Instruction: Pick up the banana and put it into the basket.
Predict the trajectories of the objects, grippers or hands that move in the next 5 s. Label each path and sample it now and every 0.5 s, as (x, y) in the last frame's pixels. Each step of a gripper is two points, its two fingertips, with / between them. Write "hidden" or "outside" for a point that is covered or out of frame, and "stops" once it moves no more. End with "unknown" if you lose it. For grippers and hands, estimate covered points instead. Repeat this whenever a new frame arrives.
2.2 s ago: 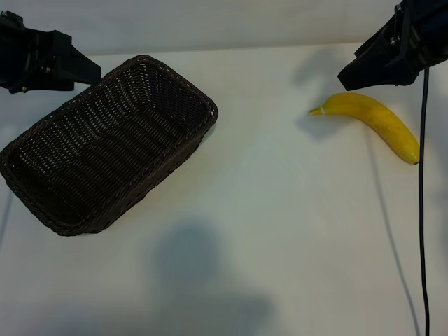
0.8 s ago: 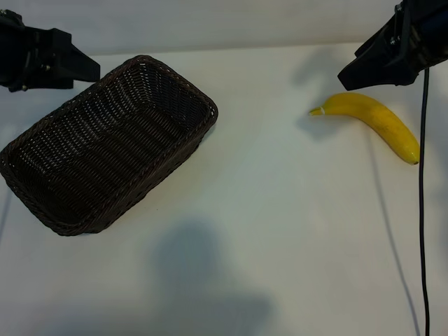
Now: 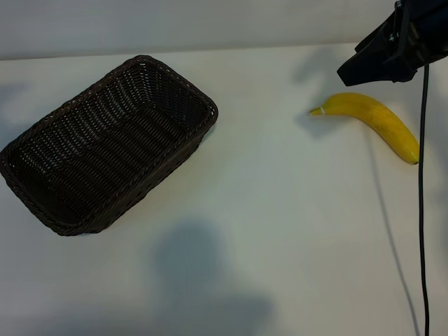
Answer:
dark brown wicker basket: (109, 146) (109, 146) (109, 146) (109, 146) (110, 146) (115, 148) (116, 145) (113, 121) (130, 106) (154, 85) (195, 87)
robot's left gripper: outside outside outside/(10, 171) (3, 201)/(33, 181) (29, 210)/(48, 197) (35, 201)/(44, 195) (19, 176)/(28, 172) (2, 138)/(12, 134) (44, 114)/(52, 110) (62, 108)/(69, 104) (111, 94)/(118, 91)
robot's right gripper: (344, 76)/(360, 56) (344, 75)/(360, 56) (344, 75)/(360, 57) (344, 75)/(360, 57) (344, 75)/(360, 56) (344, 75)/(360, 56) (344, 75)/(360, 56) (344, 75)/(360, 56) (344, 74)/(360, 57) (343, 73)/(360, 56) (343, 66)/(361, 48)

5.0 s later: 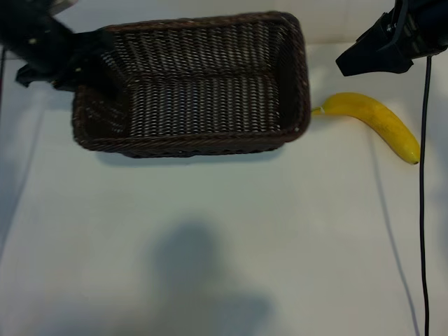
dark brown wicker basket: (194, 86) (212, 101) (230, 116) (236, 121) stops
robot's left gripper: (108, 95)/(115, 92) (141, 115)/(149, 113) (155, 123)/(163, 121) (153, 125)/(170, 120) (138, 125)/(161, 120) (102, 76)/(126, 69) (115, 60)/(135, 55) stops
robot's right gripper: (343, 66)/(361, 49) (343, 66)/(361, 48) (343, 65)/(361, 48) (343, 65)/(361, 48) (343, 65)/(361, 48) (343, 64)/(361, 47) (343, 64)/(361, 46) (342, 59)/(362, 42) (363, 66)/(385, 49) (409, 68)/(437, 50) (386, 95)/(411, 80)

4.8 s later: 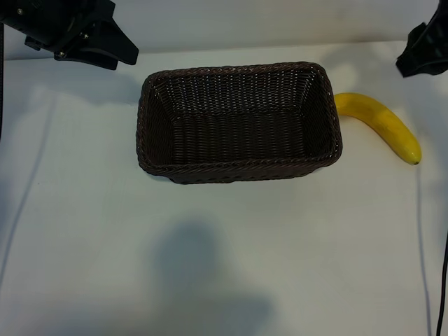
yellow banana: (373, 119) (373, 119) (373, 119) (373, 119) (372, 119) (373, 112) (378, 76) (372, 35) (328, 40) (281, 60) (251, 73)
robot's right gripper: (403, 70)/(431, 53) (373, 112)/(395, 98) (379, 112)/(400, 100) (376, 117)/(396, 106) (374, 130)/(393, 119) (374, 137)/(391, 128) (383, 94)/(402, 85) (373, 55)/(392, 46) (320, 64)/(336, 54) (272, 74)/(290, 61) (257, 102)/(274, 91)

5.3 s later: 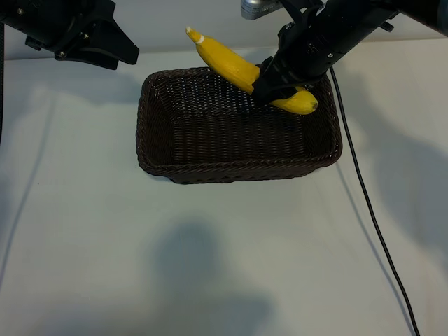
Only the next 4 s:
yellow banana: (249, 76) (249, 76) (261, 126) (244, 136) (244, 141) stops
robot's right gripper: (256, 100)/(274, 89) (256, 100)/(274, 89) (254, 104)/(277, 90) (256, 105)/(276, 93) (265, 69)/(286, 51) (300, 63)/(319, 44) (308, 71)/(322, 48) (312, 72)/(325, 48) (313, 73)/(327, 49)

